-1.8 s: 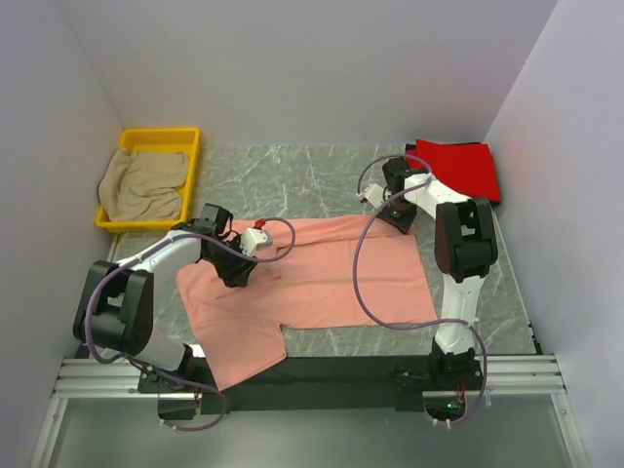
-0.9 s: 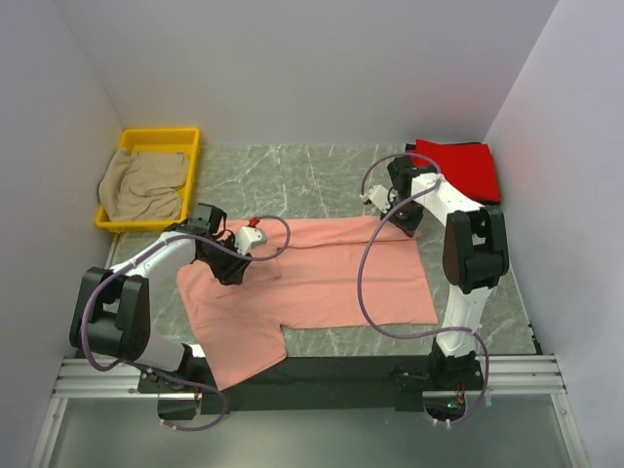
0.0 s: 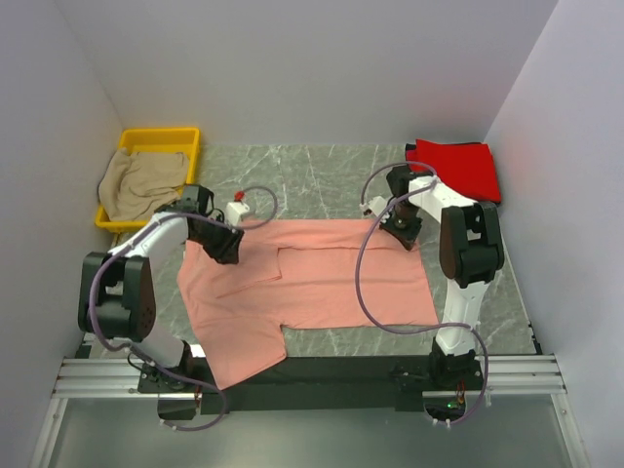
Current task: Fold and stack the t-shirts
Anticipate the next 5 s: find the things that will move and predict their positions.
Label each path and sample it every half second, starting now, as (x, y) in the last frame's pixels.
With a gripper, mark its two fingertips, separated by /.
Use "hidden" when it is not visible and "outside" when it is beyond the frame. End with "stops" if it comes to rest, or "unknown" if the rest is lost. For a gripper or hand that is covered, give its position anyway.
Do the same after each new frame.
pink t-shirt: (295, 287) (295, 287) (295, 287) (297, 272) (299, 255) (299, 254) (299, 255) (298, 259) stops
robot's left gripper: (233, 255)/(238, 262) (211, 210)/(222, 218) (202, 219)/(212, 226) (208, 215)/(208, 215) (204, 189)/(217, 196) (205, 216)/(216, 225) (206, 267)/(214, 275) (194, 266)/(204, 281) (195, 286)/(204, 300) (199, 292)/(208, 306) (206, 294)/(206, 294)
robot's right gripper: (408, 249)/(408, 249) (400, 203)/(403, 199) (401, 229)/(403, 226) (403, 210)/(403, 210) (395, 199)/(405, 189) (408, 220)/(411, 216) (411, 261)/(413, 259) (416, 266)/(422, 257) (427, 298)/(431, 288) (431, 294)/(431, 294) (430, 294)/(430, 294)

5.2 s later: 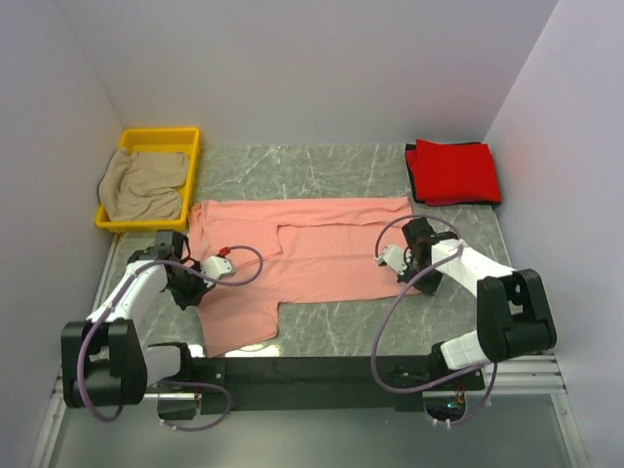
pink t-shirt: (294, 263) (292, 268) (294, 253) (293, 247) (293, 246) (293, 246) (293, 245) (295, 243) (297, 240) (298, 241) (300, 253)
robot's left gripper: (199, 302)/(199, 302) (192, 306)/(192, 306) (193, 272)/(193, 272) (197, 250)/(197, 250) (190, 234)/(201, 243) (213, 282)/(220, 296) (226, 286)/(230, 296) (231, 252)/(231, 252) (222, 204)/(230, 214) (214, 225)/(222, 232) (218, 274)/(224, 281)
robot's right gripper: (429, 293)/(429, 293) (435, 288)/(435, 288) (431, 255)/(431, 255) (420, 238)/(420, 238) (418, 234)/(424, 226) (415, 240)/(419, 236) (414, 241)/(418, 237) (416, 240)/(420, 237) (414, 240)/(421, 235) (402, 243)/(404, 241) (409, 265)/(410, 264)

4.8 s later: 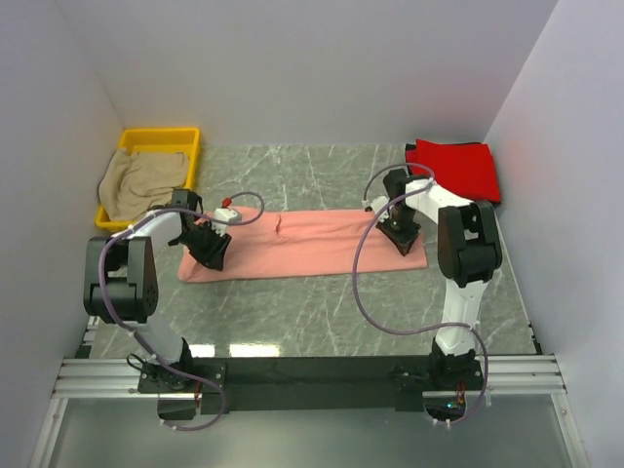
pink t-shirt: (299, 245) (301, 259) stops
robot's left gripper: (216, 263)/(223, 269) (214, 220)/(225, 228) (216, 218)/(226, 222) (220, 219)/(229, 222) (226, 218)/(231, 220) (233, 224)/(233, 224) (231, 212)/(231, 212) (226, 218)/(235, 222) (226, 224)/(232, 227) (226, 219)/(233, 221) (231, 219)/(231, 219)
robot's right gripper: (404, 255)/(405, 254) (406, 258)/(414, 250) (405, 252)/(414, 244) (407, 252)/(416, 245) (408, 253)/(417, 245) (411, 258)/(420, 251) stops

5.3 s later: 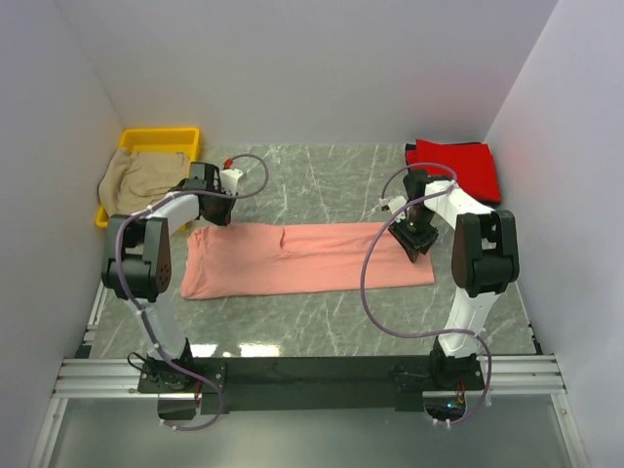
pink t-shirt: (301, 259) (301, 259) (301, 259) (301, 259) (301, 259) (301, 259) (307, 267) (316, 277) (320, 254) (321, 258) (317, 268)
robot's left gripper: (230, 221)/(230, 221) (235, 232)/(235, 232) (233, 269)/(233, 269) (231, 255)/(236, 265) (260, 243)/(264, 246) (267, 243)/(274, 250) (225, 248)/(233, 252) (227, 262)/(232, 264) (258, 184)/(267, 188) (243, 179)/(254, 183) (272, 214)/(280, 216)
robot's right gripper: (412, 261)/(422, 255) (412, 262)/(422, 255) (413, 264)/(422, 257) (410, 250)/(418, 244) (402, 244)/(410, 239) (397, 243)/(404, 238) (397, 255)/(401, 253) (402, 282)/(405, 281) (399, 269)/(402, 267) (375, 295)/(376, 294) (352, 308)/(355, 306)

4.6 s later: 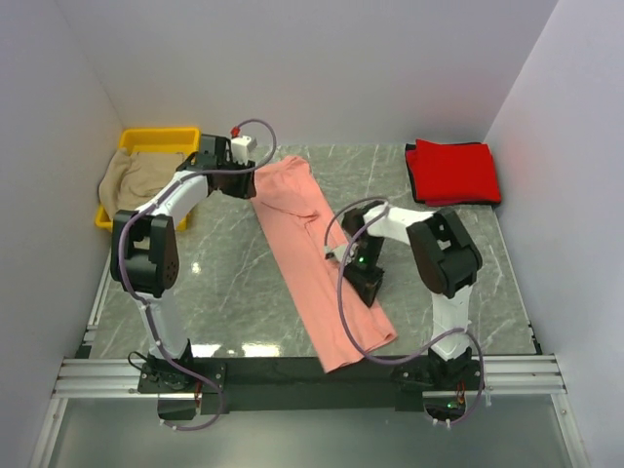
pink t-shirt: (321, 261) (315, 270) (311, 248) (309, 245) (307, 245) (306, 250) (306, 250) (306, 250) (306, 247) (305, 239) (304, 219)
robot's left gripper: (247, 191)/(256, 194) (282, 217)/(289, 219) (289, 191)/(299, 196) (285, 195)/(296, 204) (246, 202)/(257, 213) (251, 298)/(252, 320) (277, 328)/(269, 348) (282, 336)/(273, 353) (278, 343)/(278, 343) (280, 315)/(280, 315) (278, 259)/(278, 259)
robot's right gripper: (366, 307)/(367, 306) (356, 298)/(359, 295) (361, 275)/(368, 271) (348, 275)/(353, 271) (328, 303)/(332, 300) (350, 303)/(352, 285) (351, 348)/(342, 329) (346, 341)/(344, 336) (343, 338)/(343, 338) (343, 308)/(343, 308) (345, 261)/(345, 261)

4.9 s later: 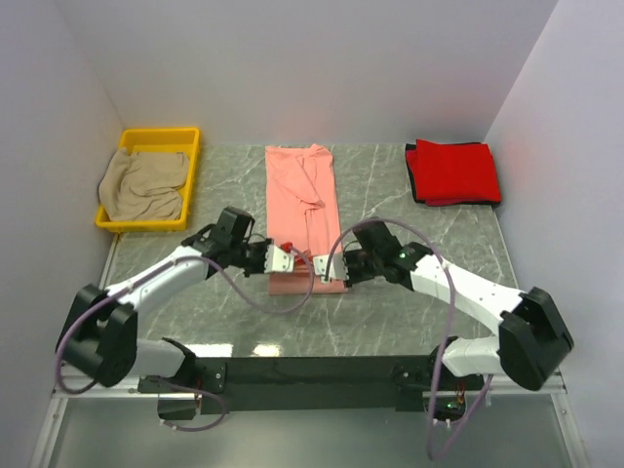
pink t-shirt: (304, 220) (303, 209) (303, 206) (303, 205) (303, 205) (303, 205) (303, 205) (303, 206) (302, 231) (304, 256) (302, 250)
robot's left gripper: (278, 266)/(278, 266) (280, 218)/(280, 218) (279, 209)/(279, 209) (273, 203)/(274, 213) (260, 192)/(263, 204) (273, 245)/(274, 262) (278, 252)/(279, 269) (278, 261)/(278, 261) (271, 280)/(271, 280) (264, 292)/(264, 292) (268, 232)/(268, 232)
robot's right gripper: (345, 267)/(345, 267) (340, 221)/(340, 221) (338, 209)/(338, 209) (337, 210)/(335, 191) (347, 198)/(347, 193) (345, 267)/(343, 249) (336, 263)/(334, 248) (336, 258)/(336, 258) (339, 269)/(339, 269) (344, 286)/(344, 286) (341, 231)/(341, 231)

